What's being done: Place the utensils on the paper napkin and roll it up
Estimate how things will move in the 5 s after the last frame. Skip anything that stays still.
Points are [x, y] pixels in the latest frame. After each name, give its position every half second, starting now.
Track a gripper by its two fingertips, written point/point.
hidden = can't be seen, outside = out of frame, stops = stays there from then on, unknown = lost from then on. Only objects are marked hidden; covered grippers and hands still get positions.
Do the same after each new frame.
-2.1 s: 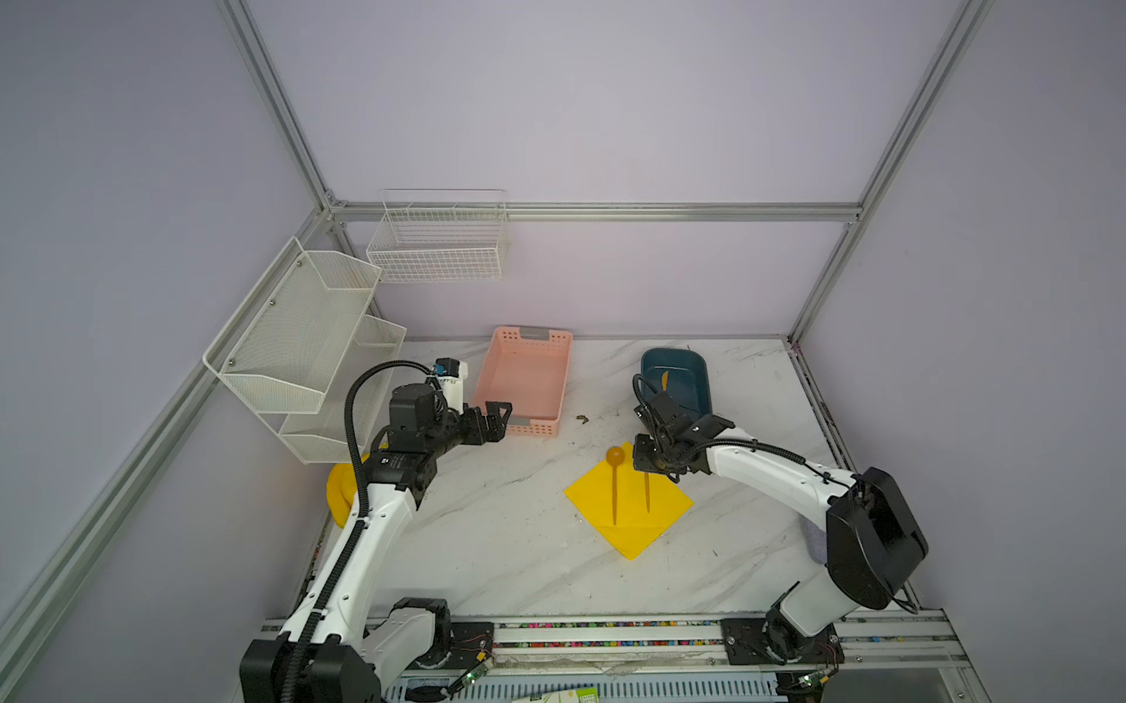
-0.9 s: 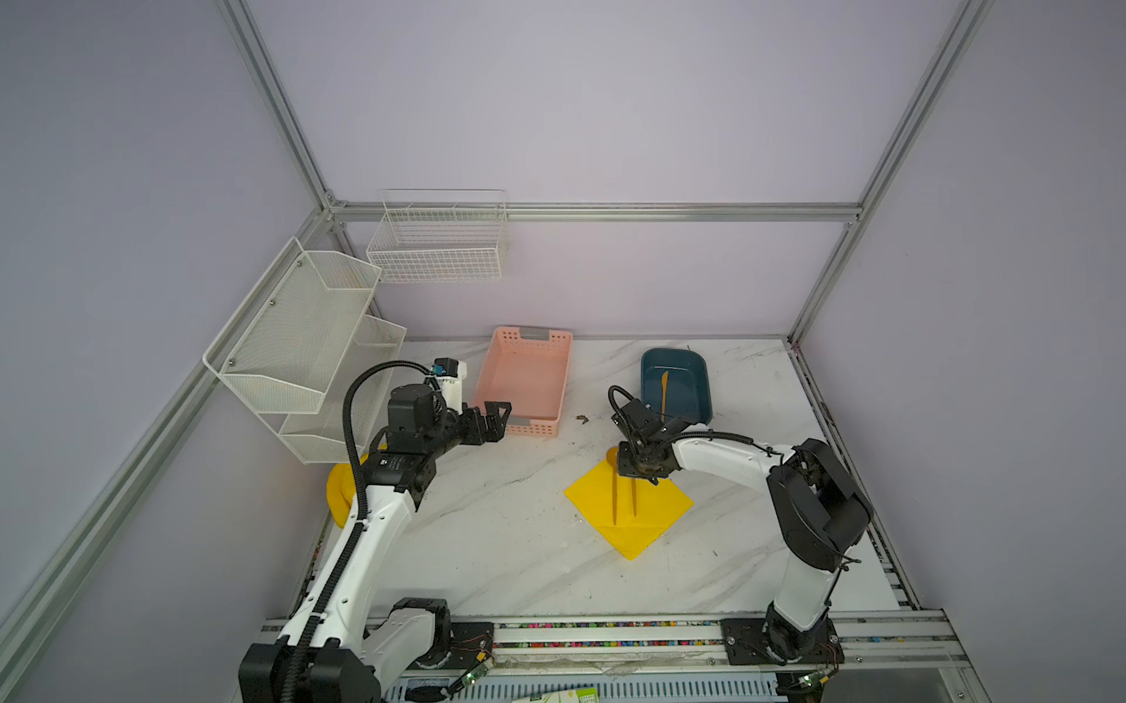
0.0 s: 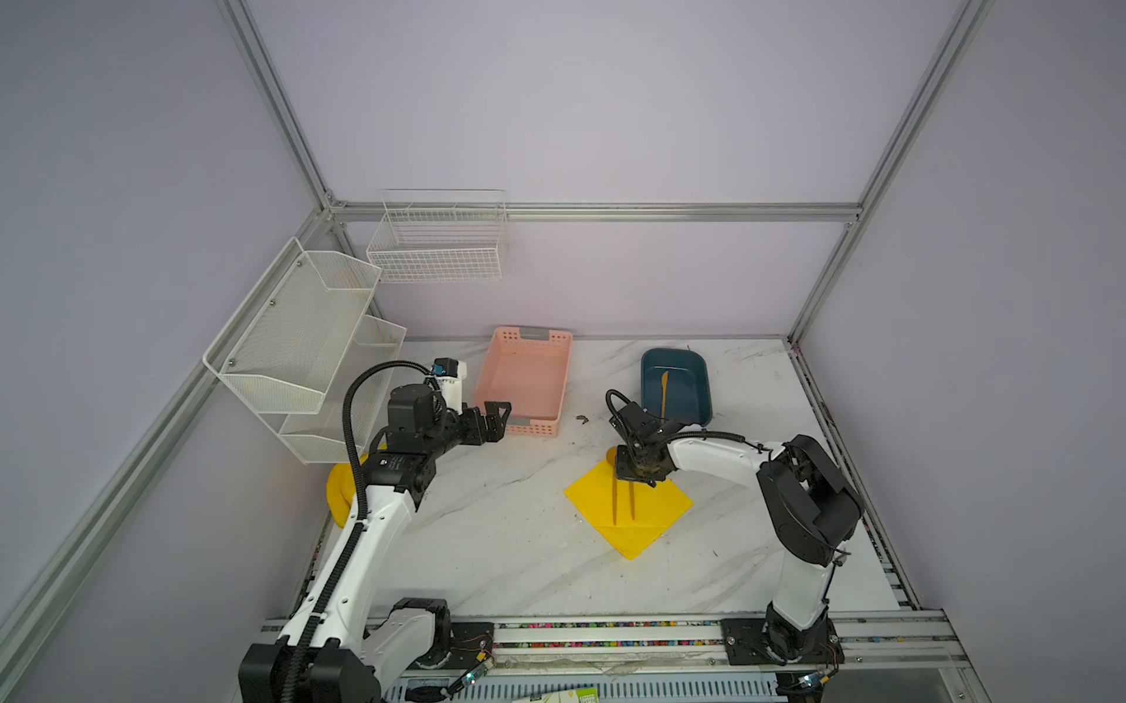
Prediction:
robot's right gripper: [627, 471]/[631, 472] [626, 472]/[629, 472] [625, 474]/[631, 475] [624, 475]/[630, 476] [624, 476]/[629, 477] [623, 476]/[628, 477] [625, 475]/[633, 476] [622, 459]/[630, 461] [633, 424]/[641, 426] [664, 400]/[672, 402] [664, 396]/[672, 397]

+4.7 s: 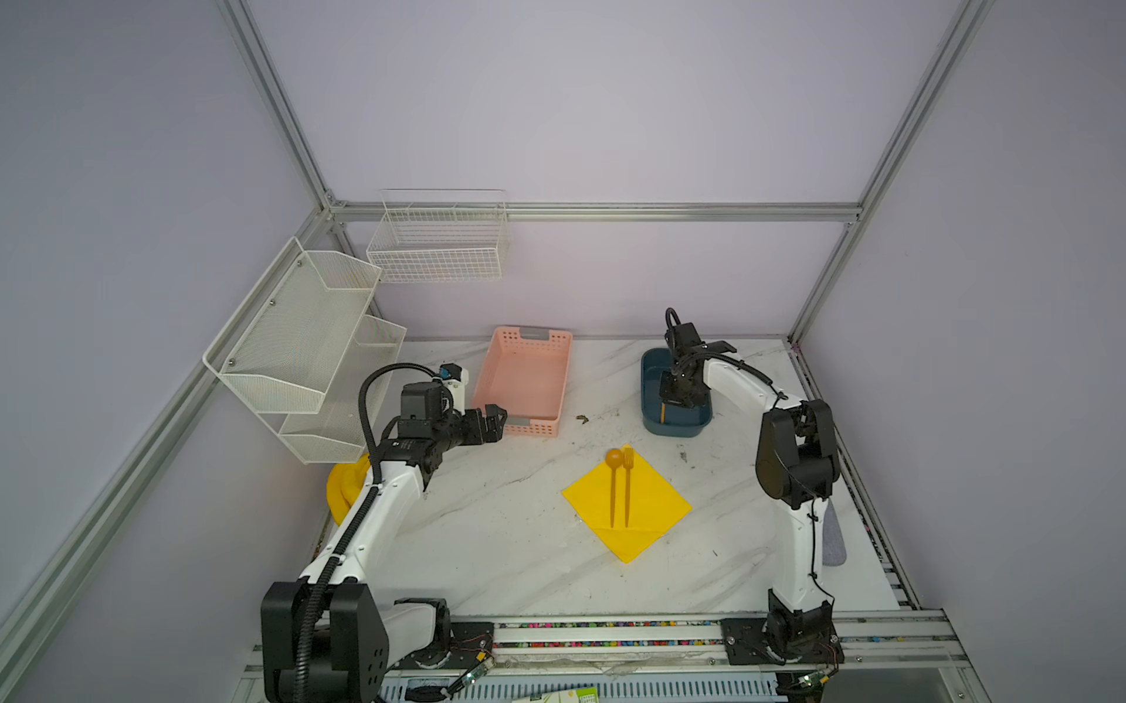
robot's left gripper: [466, 417]/[505, 414] [463, 418]/[502, 414] [459, 418]/[499, 414] [457, 418]/[497, 413] [456, 418]/[496, 413] [455, 418]/[495, 413] [456, 418]/[496, 413] [461, 415]/[500, 412] [482, 393]/[514, 396] stops
robot's right gripper: [668, 401]/[676, 402] [661, 392]/[669, 394] [659, 390]/[666, 392] [660, 396]/[666, 398] [661, 397]/[665, 398] [662, 397]/[666, 397] [664, 394]/[668, 395] [666, 389]/[670, 389] [669, 374]/[673, 374] [663, 369]/[666, 369] [651, 391]/[655, 391]

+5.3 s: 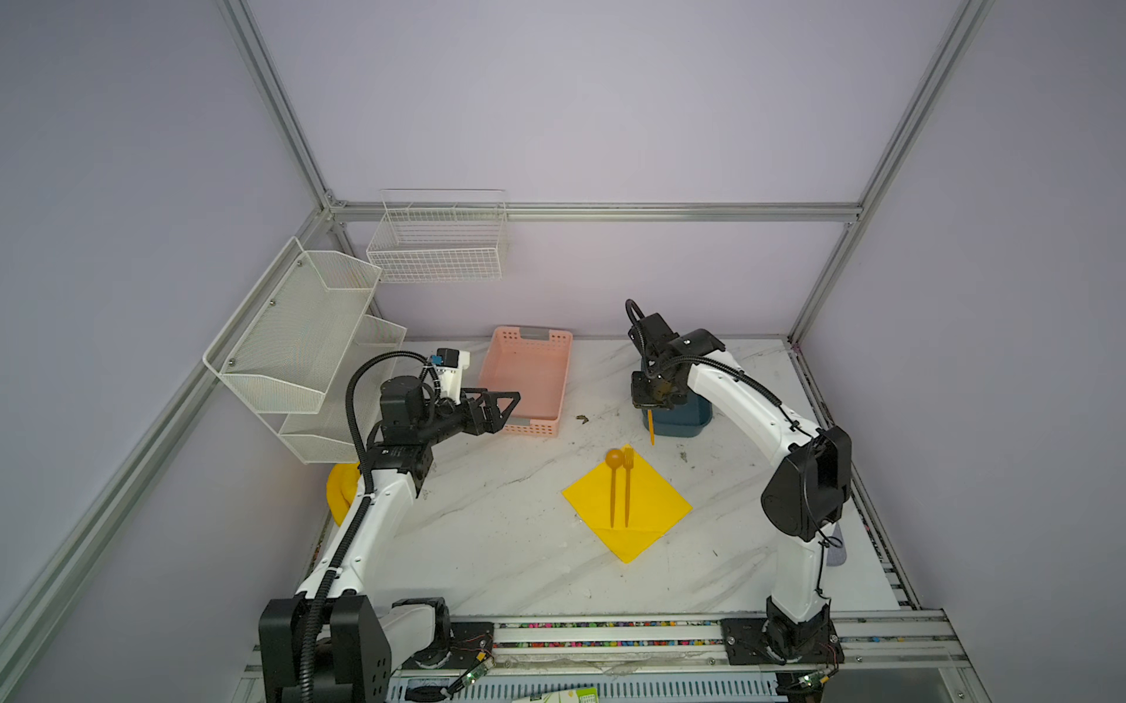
yellow plastic knife: [651, 413] [655, 438] [653, 469] [647, 475] [644, 478] [642, 482] stops
robot's right gripper: [647, 402]/[650, 402] [651, 429]/[654, 429] [651, 464]/[653, 464] [645, 469]/[647, 470] [641, 475]/[643, 475] [639, 479]/[641, 479] stops

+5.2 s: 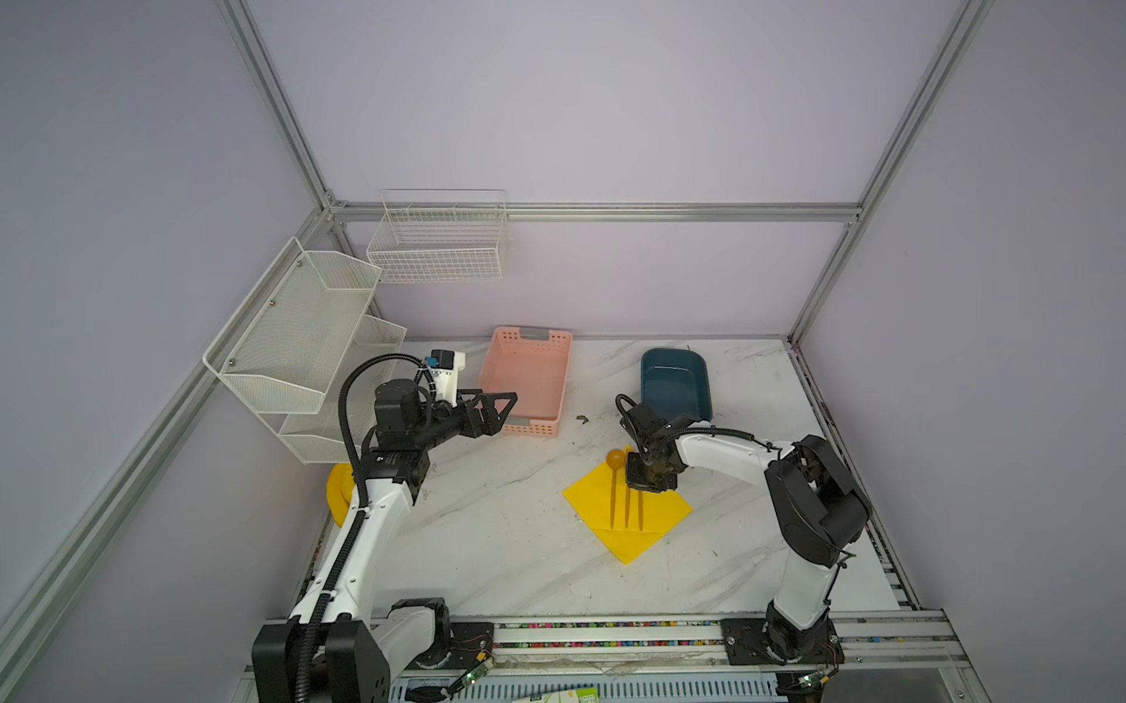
robot's right gripper: [638, 486]/[642, 486] [637, 485]/[641, 485] [636, 483]/[645, 485] [635, 470]/[648, 473] [633, 474]/[648, 476] [636, 477]/[646, 479] [639, 479]/[645, 480] [640, 476]/[649, 478] [620, 454]/[630, 451] [611, 526]/[617, 502] [625, 568]/[625, 537]

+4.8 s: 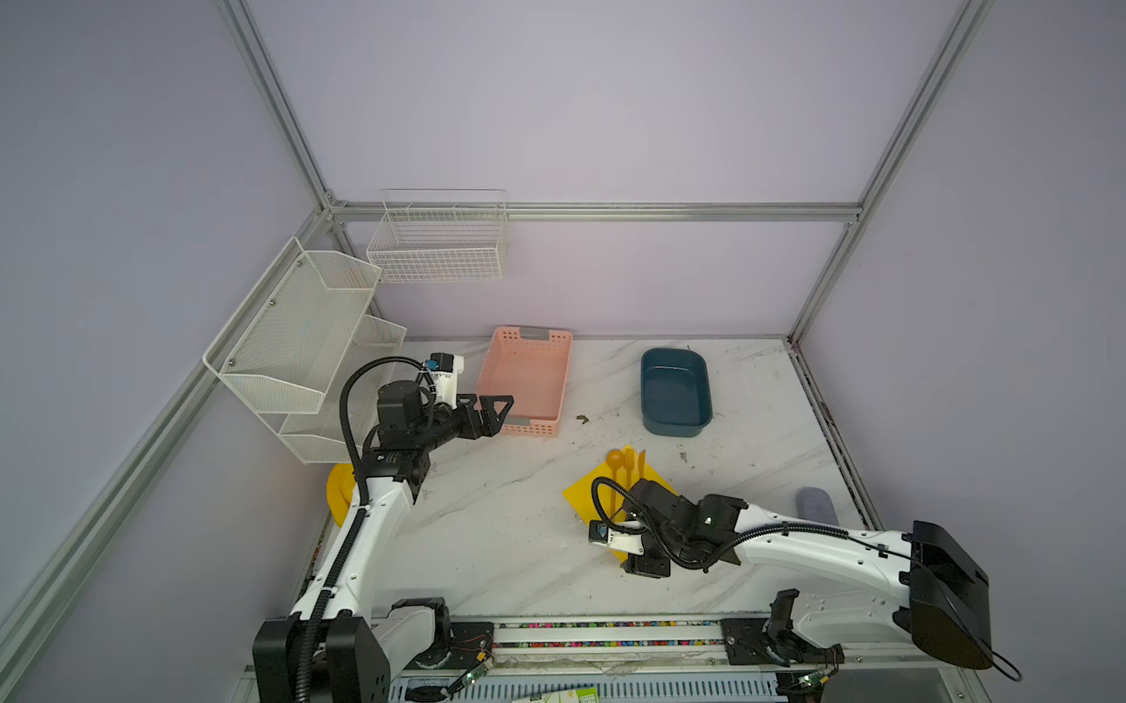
robot's left gripper: [478, 398]/[511, 399] [473, 400]/[509, 403] [473, 401]/[509, 403] [491, 406]/[523, 409] [521, 441]/[543, 442] [550, 493]/[563, 492] [580, 519]/[589, 518] [594, 530]/[600, 529] [601, 531]/[603, 530] stops
robot's right gripper: [623, 566]/[624, 535] [624, 573]/[622, 541] [624, 561]/[622, 534] [625, 549]/[625, 534] [628, 532]/[629, 529] [627, 519]/[627, 514] [625, 514]/[627, 494] [626, 512]/[631, 487] [628, 509]/[634, 484] stops

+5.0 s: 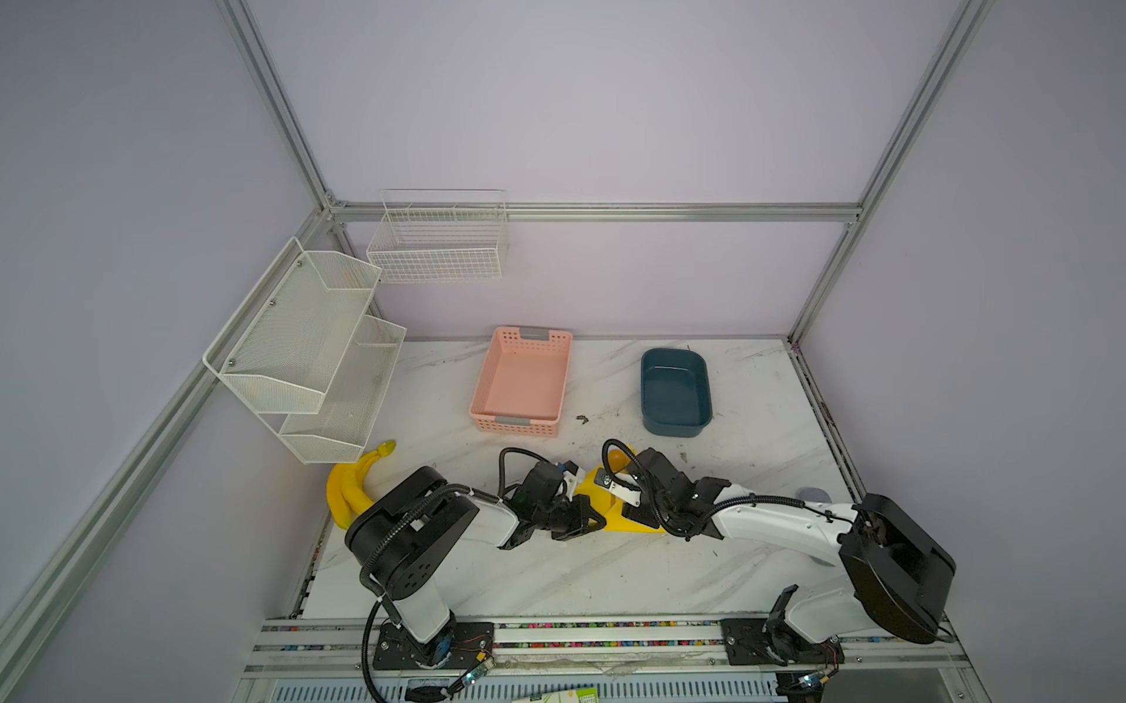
robot's left gripper: [604, 524]/[605, 523] [604, 523]/[605, 523] [605, 523]/[606, 522] [605, 522]/[606, 522] [605, 523]/[606, 522] [609, 514]/[612, 513] [604, 520]/[608, 519] [604, 521]/[607, 520] [603, 521]/[606, 520] [608, 514]/[612, 513] [627, 509]/[630, 508]
robot's right gripper: [626, 503]/[635, 477] [599, 458]/[614, 449] [624, 516]/[634, 519] [640, 521]/[644, 522] [645, 525]/[647, 526] [643, 522]/[646, 524] [627, 513]/[631, 514] [620, 506]/[623, 508] [618, 503]/[620, 504] [639, 516]/[641, 517] [646, 525]/[648, 526]

